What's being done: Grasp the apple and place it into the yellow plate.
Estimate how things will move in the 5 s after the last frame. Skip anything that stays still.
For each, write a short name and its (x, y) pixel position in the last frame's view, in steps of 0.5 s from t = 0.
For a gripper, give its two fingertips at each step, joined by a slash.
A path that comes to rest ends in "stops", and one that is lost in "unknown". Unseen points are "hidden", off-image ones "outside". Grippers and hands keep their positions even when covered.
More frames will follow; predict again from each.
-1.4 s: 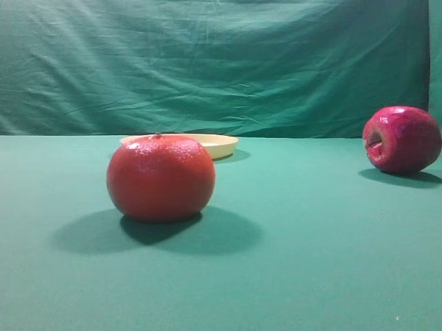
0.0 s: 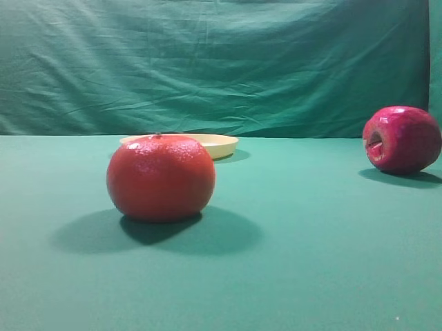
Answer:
red apple: (402, 140) (402, 140) (402, 140) (402, 140) (402, 140) (402, 140) (396, 135) (381, 121) (290, 53) (194, 80) (207, 123)
black robot gripper: outside outside outside outside outside (383, 70)/(426, 71) (364, 105)/(429, 104) (359, 135)/(417, 133) (268, 66)/(317, 63) (169, 85)/(216, 81) (159, 88)/(216, 85)

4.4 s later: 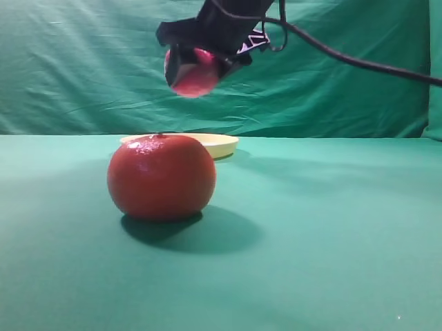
red apple: (192, 72) (204, 115) (196, 123) (189, 123) (200, 124) (204, 124) (190, 123) (203, 123) (208, 125) stops
black robot gripper: (171, 85)/(216, 81) (161, 88)/(216, 85) outside outside outside outside outside outside outside outside outside

